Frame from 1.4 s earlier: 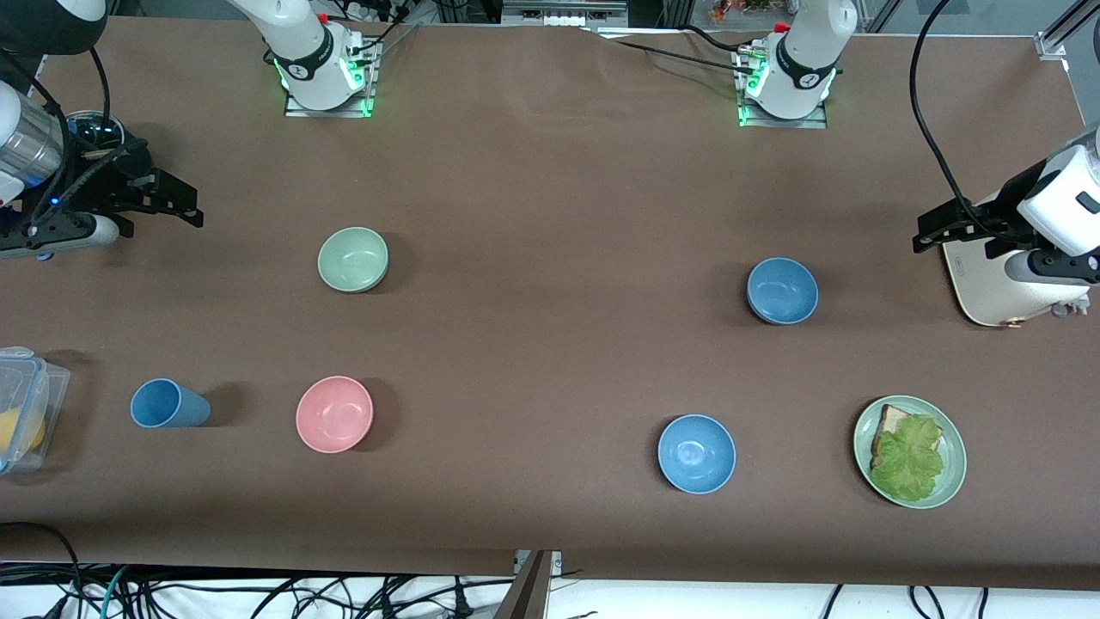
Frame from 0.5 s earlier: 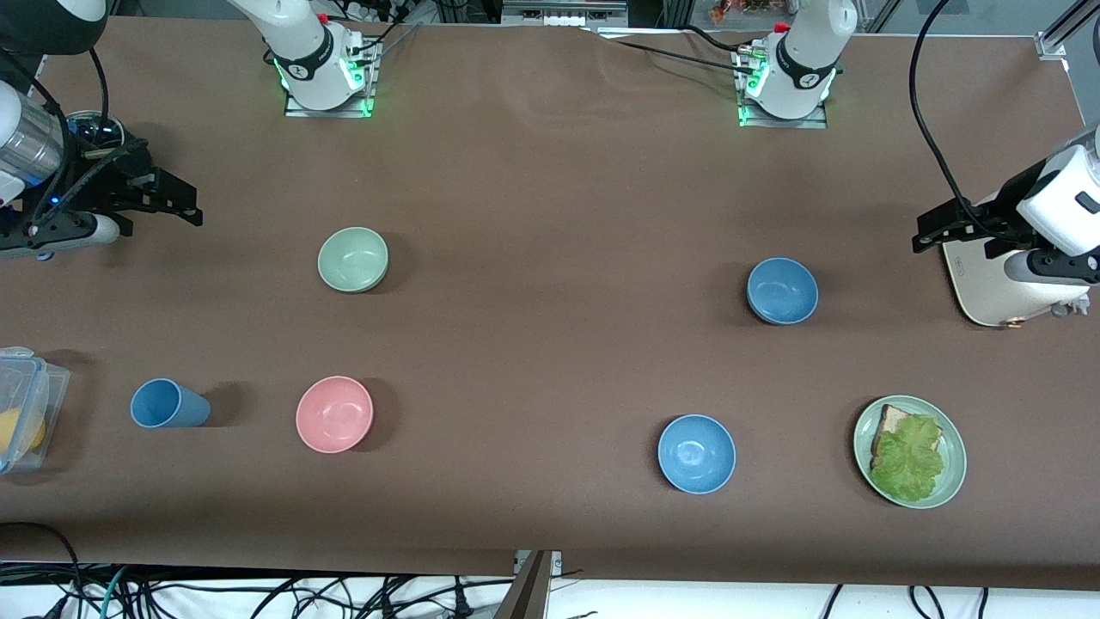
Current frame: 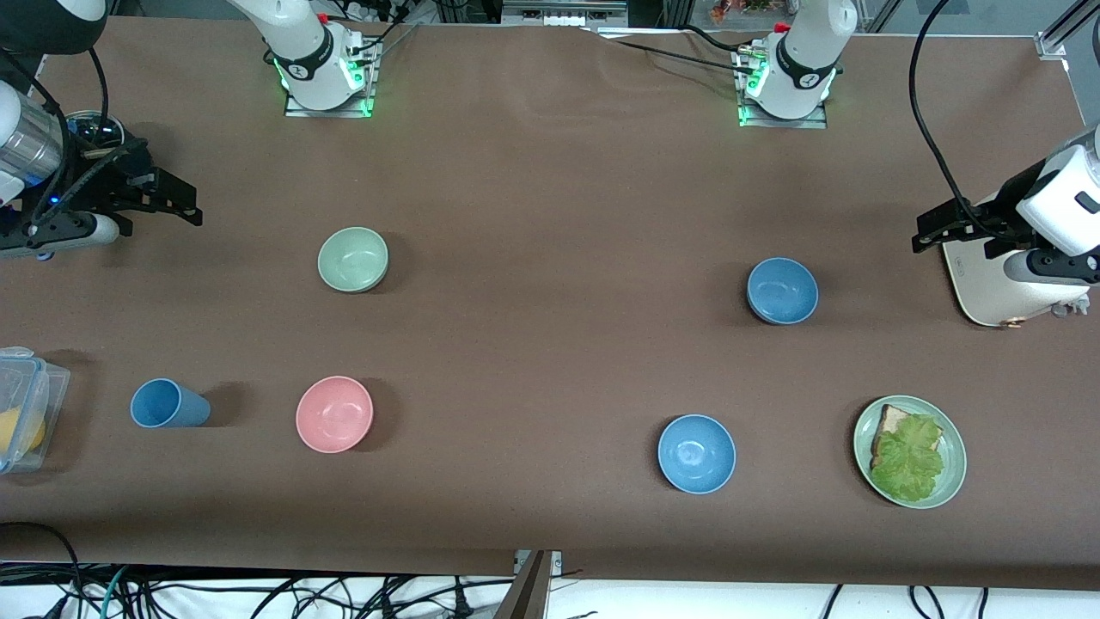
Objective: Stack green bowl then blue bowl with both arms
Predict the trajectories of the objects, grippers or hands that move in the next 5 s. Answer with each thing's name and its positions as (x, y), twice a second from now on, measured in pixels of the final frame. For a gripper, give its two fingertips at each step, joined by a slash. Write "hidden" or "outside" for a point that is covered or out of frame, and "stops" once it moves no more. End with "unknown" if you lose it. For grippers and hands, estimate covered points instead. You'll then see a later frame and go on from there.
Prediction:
robot's right gripper: (134, 229)/(197, 219) (134, 229)/(197, 219) (135, 228)/(198, 218) (136, 225)/(199, 215) (136, 225)/(199, 215) (136, 225)/(199, 215) (137, 224)/(199, 215) (137, 224)/(200, 214) (182, 242)/(238, 234) (244, 255)/(291, 250) (288, 261)/(333, 255)

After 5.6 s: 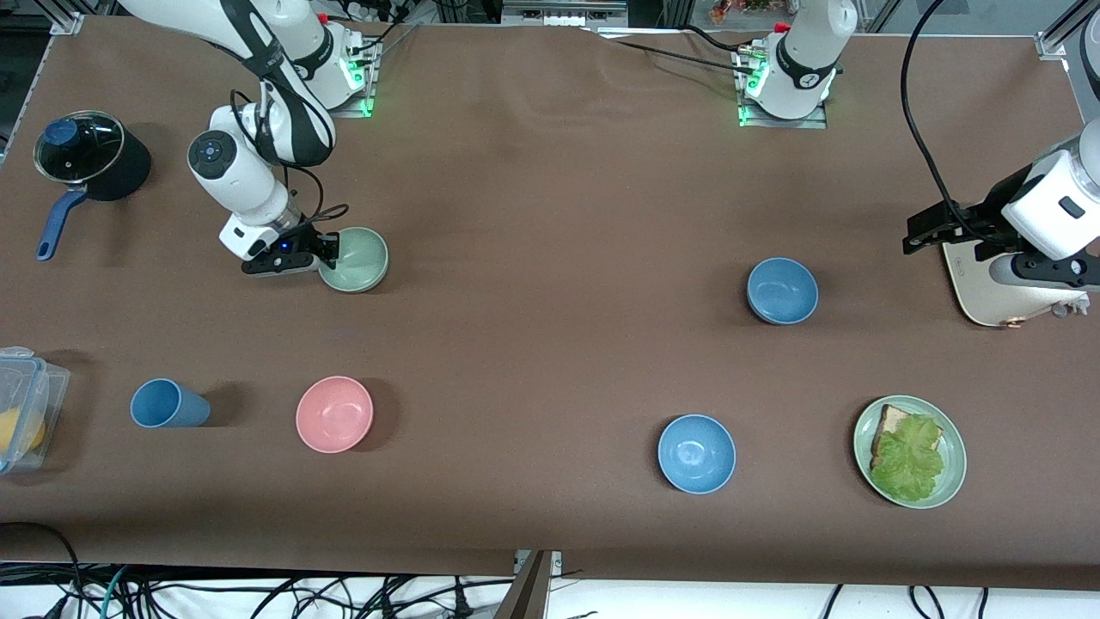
green bowl: (352, 260) (362, 261) (443, 280) (532, 288) (561, 292) stops
robot's left gripper: (908, 247)/(974, 253) (908, 247)/(974, 253) (907, 247)/(974, 253) (908, 247)/(974, 253) (908, 247)/(975, 253) (910, 249)/(975, 254) (884, 267)/(945, 273) (845, 297)/(898, 301) (808, 301)/(853, 306) (791, 290)/(831, 297) (796, 289)/(815, 293)
robot's right gripper: (314, 267)/(333, 264) (330, 268)/(333, 268) (401, 284)/(404, 284) (511, 290)/(514, 290) (534, 294)/(537, 294) (513, 302)/(539, 305) (391, 309)/(438, 328) (266, 289)/(322, 299) (191, 257)/(250, 260) (149, 248)/(210, 248) (147, 246)/(209, 246)

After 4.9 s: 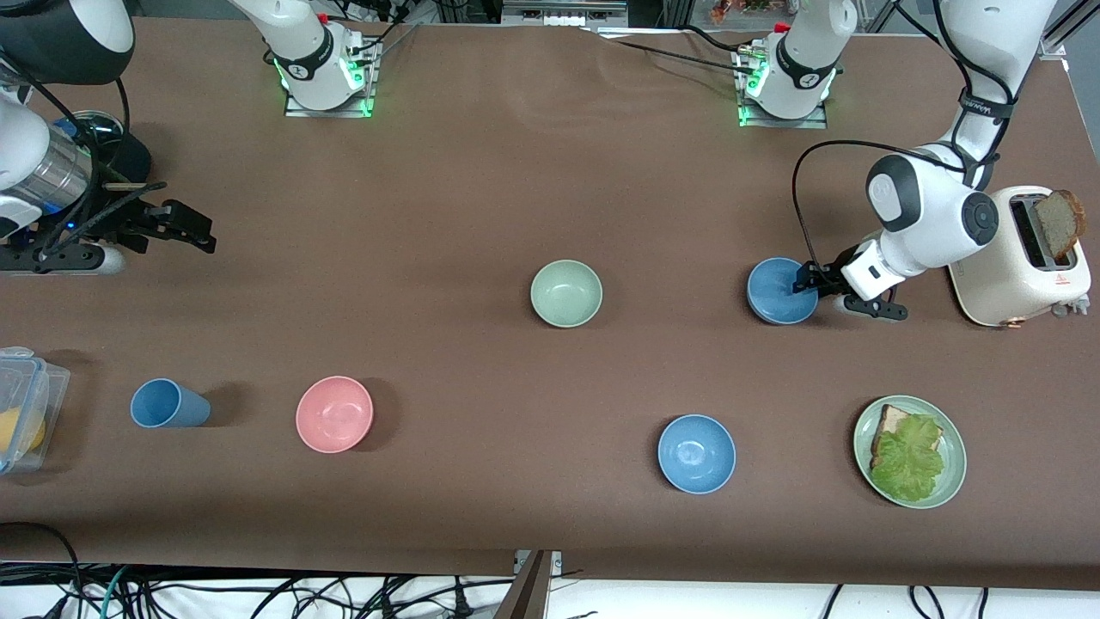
blue bowl: (782, 291) (778, 286) (732, 294) (658, 283) (595, 272) (568, 276) (566, 279) (567, 292) stops
robot's left gripper: (795, 289)/(817, 293) (806, 292)/(808, 292) (791, 306)/(793, 306) (679, 286)/(682, 286) (612, 270)/(615, 271) (597, 274)/(600, 274) (596, 278)/(598, 278) (581, 284)/(607, 285) (611, 291)/(661, 290) (781, 269)/(839, 260) (891, 251)/(952, 244)
robot's right gripper: (149, 247)/(210, 246) (138, 245)/(201, 245) (121, 242)/(186, 242) stops

